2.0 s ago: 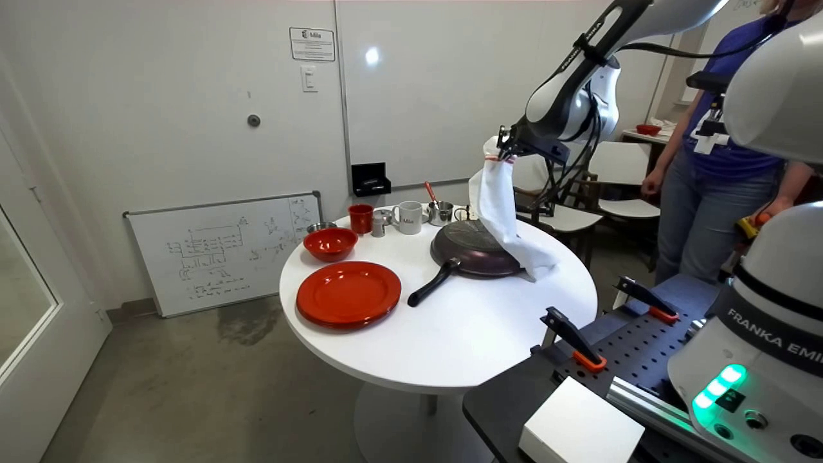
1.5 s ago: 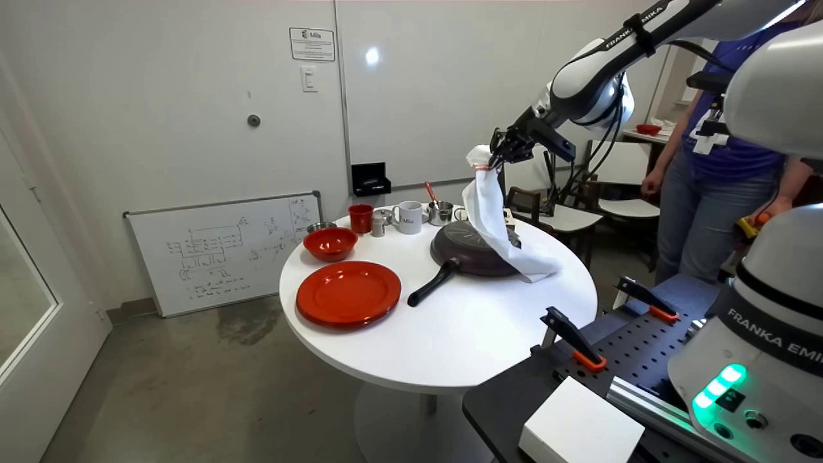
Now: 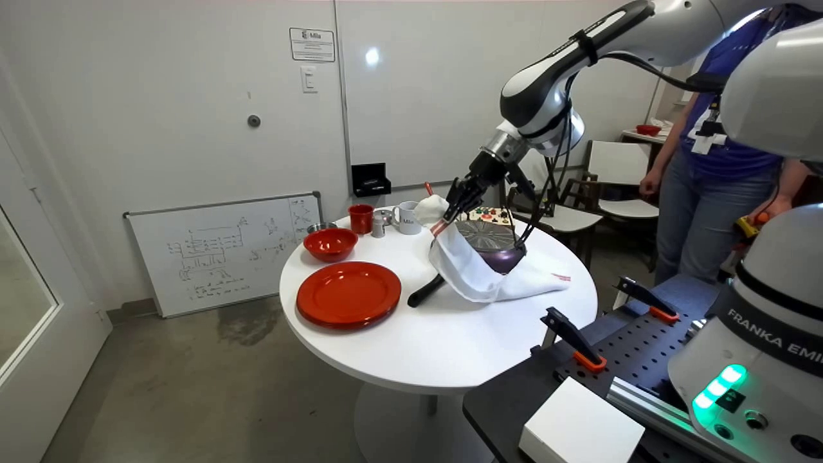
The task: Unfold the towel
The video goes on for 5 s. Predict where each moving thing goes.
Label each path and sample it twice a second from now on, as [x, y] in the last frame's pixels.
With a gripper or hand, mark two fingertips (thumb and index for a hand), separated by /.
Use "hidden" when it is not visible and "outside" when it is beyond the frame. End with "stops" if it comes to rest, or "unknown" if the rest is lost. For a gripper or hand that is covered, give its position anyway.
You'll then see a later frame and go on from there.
white towel with red stripes: [481, 264] [478, 280] [476, 289] [467, 300] [461, 307] stops
gripper: [446, 223]/[445, 223] [440, 258]/[440, 258] [436, 272]/[436, 272] [418, 279]/[418, 280] [406, 286]/[405, 292] [443, 253]/[434, 260] [503, 230]/[487, 237] [526, 226]/[502, 234] [547, 222]/[518, 231] [565, 235]/[532, 244] [583, 261]/[548, 264]

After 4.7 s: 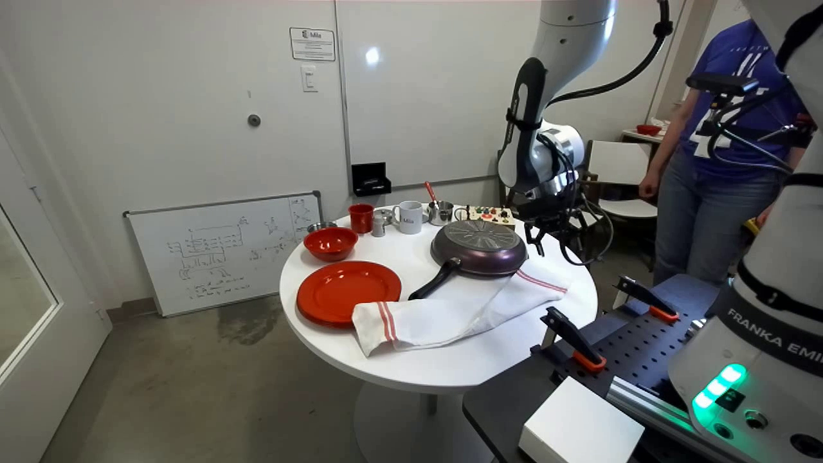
hand on the left: [651, 197]/[643, 201] [669, 202]/[660, 207] stops
gripper: [579, 248]/[544, 255] [564, 266]/[530, 265] [524, 267]/[497, 262] [519, 276]/[495, 268] [515, 279]/[491, 266] [517, 281]/[490, 266] [515, 289]/[483, 278] [524, 291]/[489, 286] [528, 292]/[494, 288] [529, 296]/[496, 291] [533, 297]/[500, 292]

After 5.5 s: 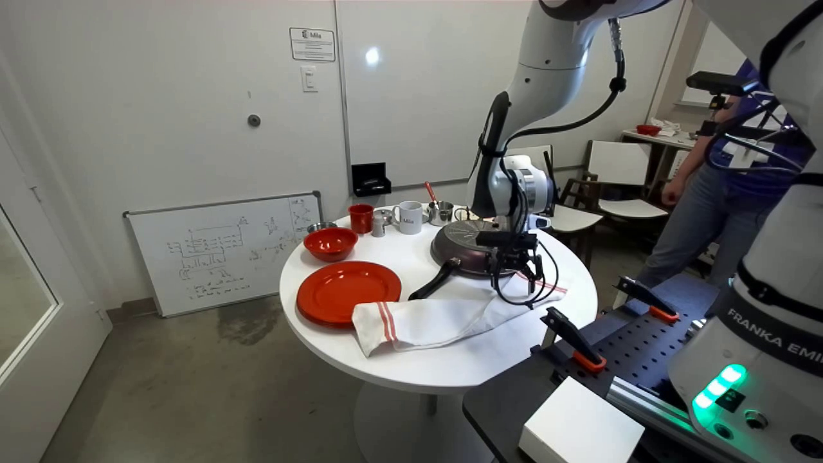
white towel with red stripes: [459, 309] [462, 310] [464, 311] [467, 312] [467, 308] [465, 306] [466, 308] [470, 311] [474, 314] [476, 317] [479, 319]
gripper: [529, 294]/[497, 289] [531, 296]/[499, 292] [529, 296]/[508, 293] [520, 295]/[518, 295] [522, 277]/[520, 277] [529, 261]/[528, 261] [548, 261]/[546, 261] [556, 268]/[555, 269] [564, 271]/[562, 272] [567, 269]/[555, 283] [548, 265]/[526, 281]

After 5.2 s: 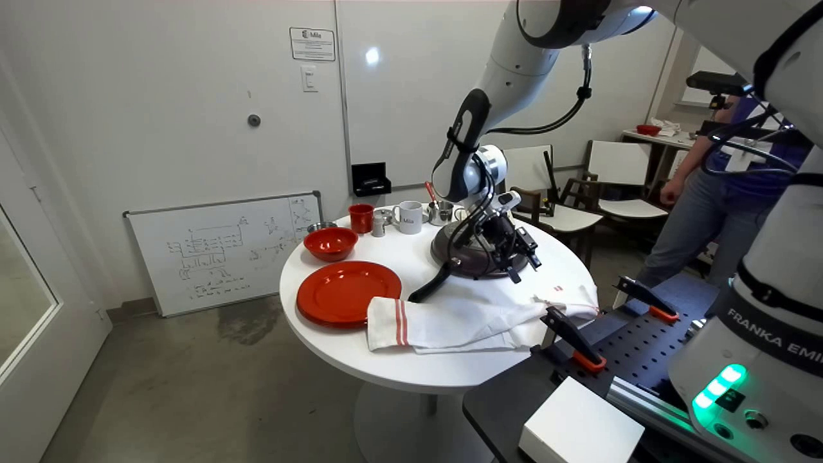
gripper: [540, 270]/[521, 282] [529, 283]/[509, 288] [526, 295]/[502, 294] [516, 295]/[487, 291] [512, 300]/[478, 299] [528, 316]/[492, 317] [529, 326]/[493, 324] [527, 326]/[492, 323] [538, 325]/[501, 326] stops

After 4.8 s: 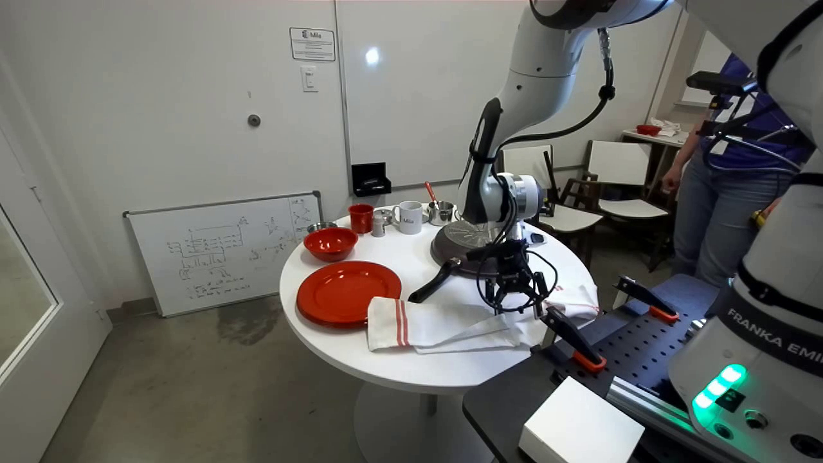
white towel with red stripes: [480, 320] [483, 320] [487, 320] [489, 320] [491, 318] [492, 316] [494, 315] [493, 321] [492, 328] [491, 334] [490, 334]
gripper: [538, 320]/[504, 321] [536, 318]/[503, 319] [529, 321]/[515, 321] [520, 317]/[519, 317] [522, 304]/[520, 304] [522, 292]/[519, 292] [528, 287]/[528, 287] [517, 296]/[517, 296] [543, 349]/[542, 350] [568, 347]/[562, 354] [539, 325]/[513, 341]

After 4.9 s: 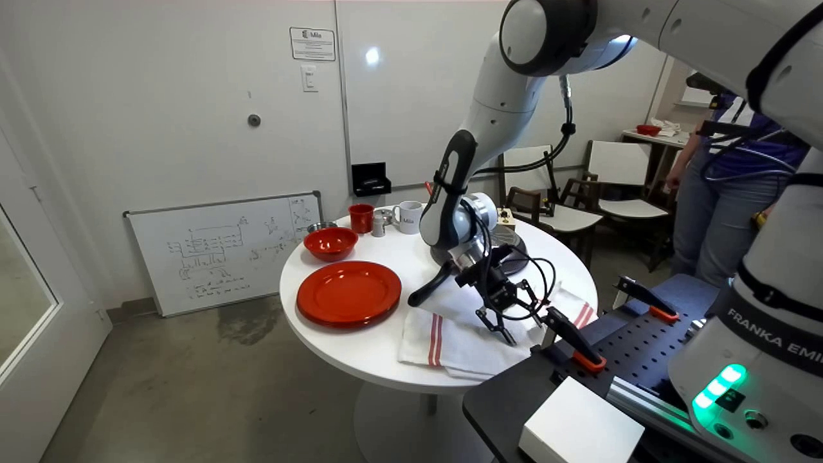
gripper: [542, 328]/[519, 343] [507, 313]/[471, 321] [497, 298]/[463, 304] [529, 290]/[500, 296] [553, 283]/[532, 292] [567, 291]/[555, 299] [575, 303]/[561, 306] [560, 290]/[544, 288] [556, 293]/[535, 291] [562, 295]/[537, 293] [565, 298]/[539, 297]

